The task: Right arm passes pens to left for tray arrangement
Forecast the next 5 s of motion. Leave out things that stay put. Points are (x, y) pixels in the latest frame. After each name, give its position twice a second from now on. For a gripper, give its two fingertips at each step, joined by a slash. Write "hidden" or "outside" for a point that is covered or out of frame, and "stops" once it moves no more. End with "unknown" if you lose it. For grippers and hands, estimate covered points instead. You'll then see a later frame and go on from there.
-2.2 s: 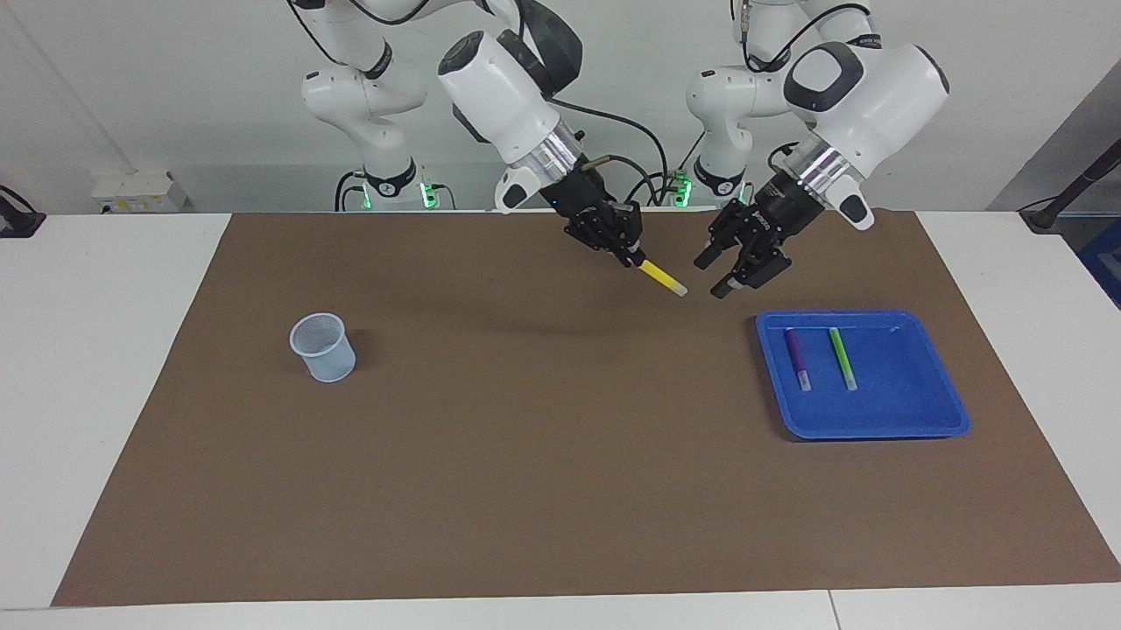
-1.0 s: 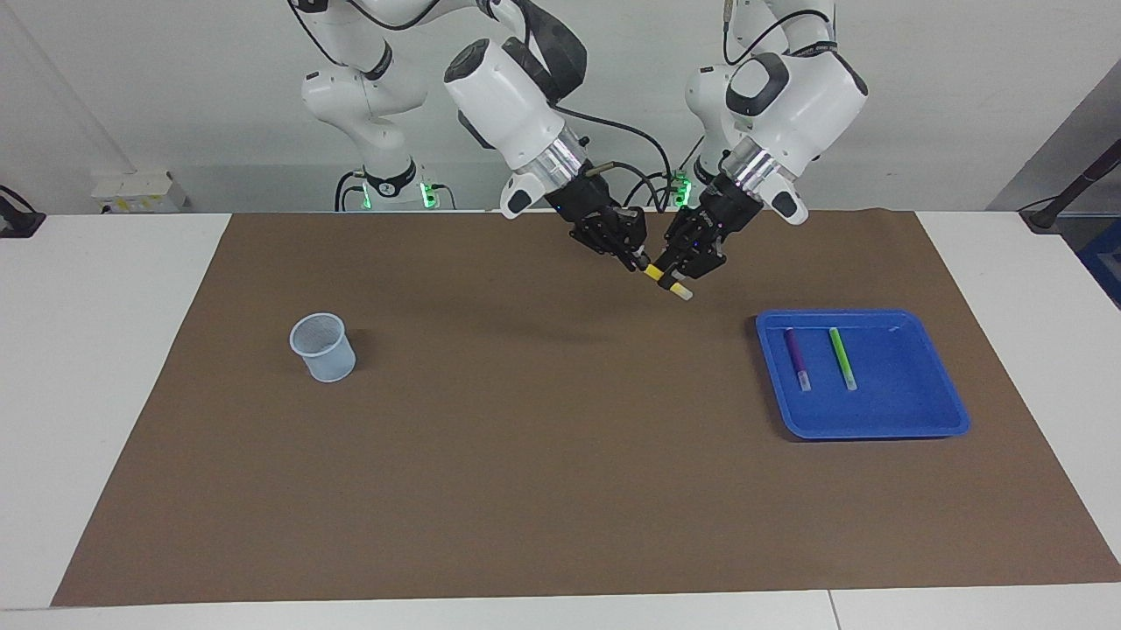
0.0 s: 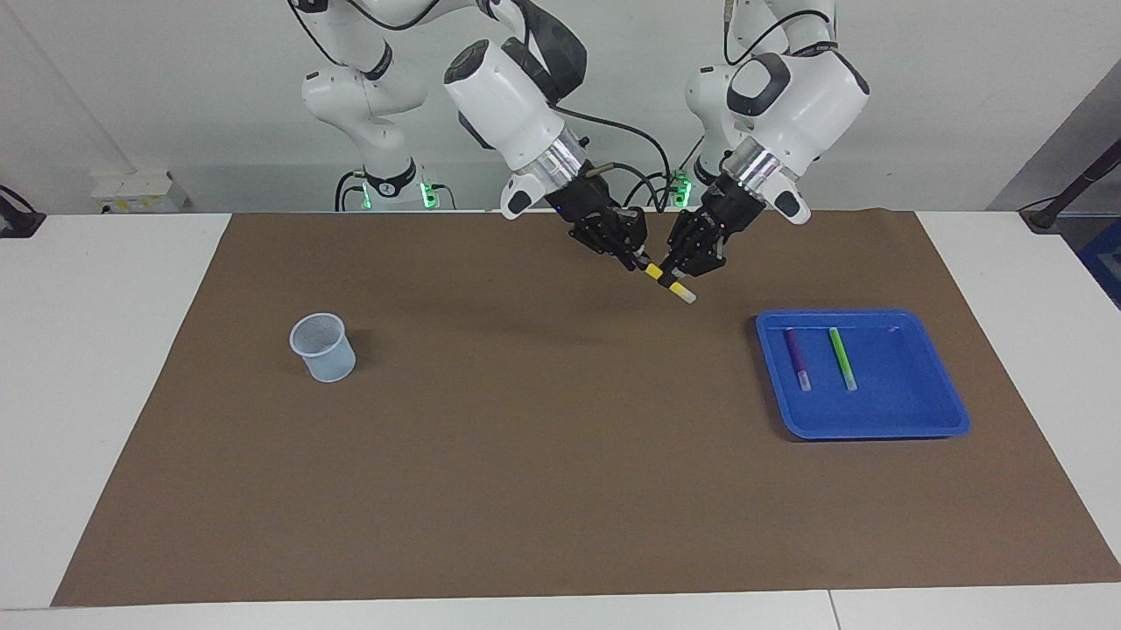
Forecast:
yellow pen: (666, 280) (676, 276) (710, 267) (760, 260) (802, 267) (836, 282) (859, 302) (875, 323) (879, 346) (884, 361) (889, 362)
robot's left gripper: (663, 286)/(660, 279) (664, 283)/(662, 277) (705, 273)/(705, 268) (757, 263)/(760, 261) (797, 269)/(804, 268) (834, 285)/(841, 285) (851, 305)/(859, 305) (869, 324)/(877, 324) (874, 348)/(882, 348) (877, 362)/(885, 362) (874, 363)/(901, 364)
robot's right gripper: (637, 268)/(647, 267) (581, 258)/(623, 256) (487, 257)/(539, 252) (425, 261)/(480, 255) (357, 272)/(415, 267) (333, 268)/(393, 260) (314, 261)/(375, 253) (296, 262)/(358, 257) stops

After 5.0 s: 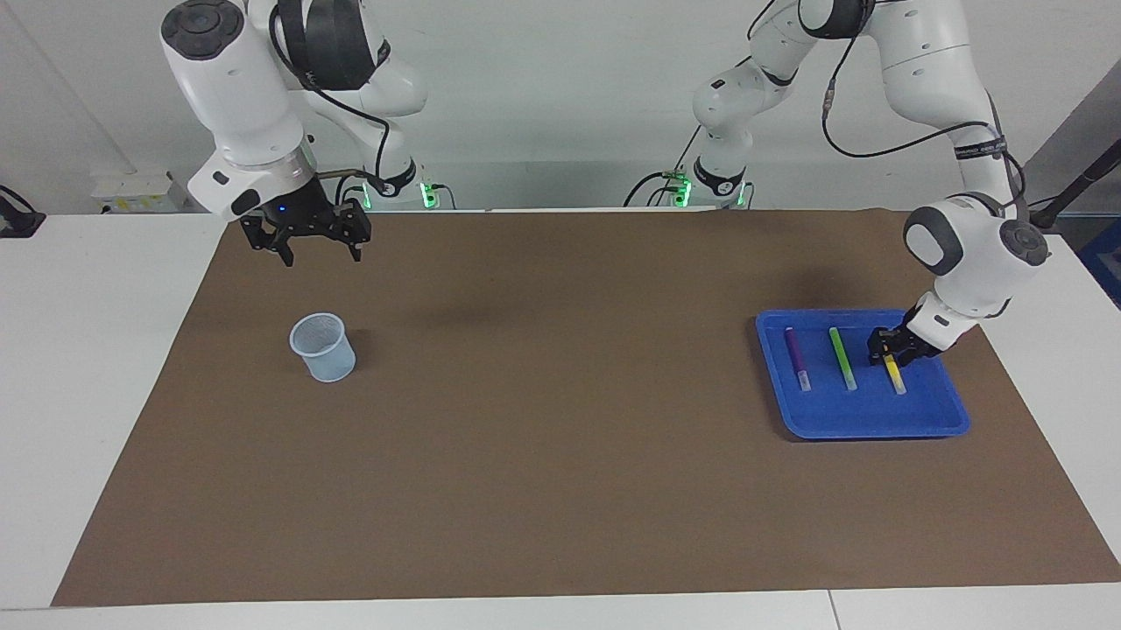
robot's left gripper: (874, 363)/(901, 364) (878, 362)/(915, 363) (900, 356)/(939, 357) (921, 348)/(961, 346) (906, 331)/(956, 323) (874, 325)/(928, 316) (871, 298)/(928, 287) (881, 284)/(938, 272) stops
robot's right gripper: (293, 261)/(356, 257) (294, 257)/(356, 253) (270, 237)/(334, 236) (236, 233)/(298, 236) stops

